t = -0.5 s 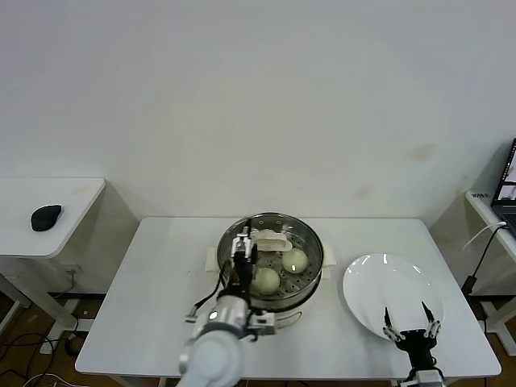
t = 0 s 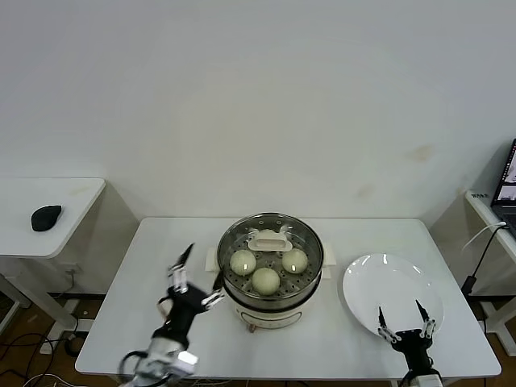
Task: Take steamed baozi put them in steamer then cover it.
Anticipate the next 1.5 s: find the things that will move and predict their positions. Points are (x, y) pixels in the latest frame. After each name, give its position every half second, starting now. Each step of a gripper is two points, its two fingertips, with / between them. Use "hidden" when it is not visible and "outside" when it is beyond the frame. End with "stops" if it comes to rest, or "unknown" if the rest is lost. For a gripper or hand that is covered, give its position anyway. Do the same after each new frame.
robot's left gripper: (207, 241)/(234, 264) (151, 297)/(189, 304) (138, 328)/(175, 328) (135, 337)/(172, 336)
robot's right gripper: (422, 305)/(386, 310) (403, 312)/(369, 319) (389, 325)/(354, 334) (381, 330)/(347, 340)

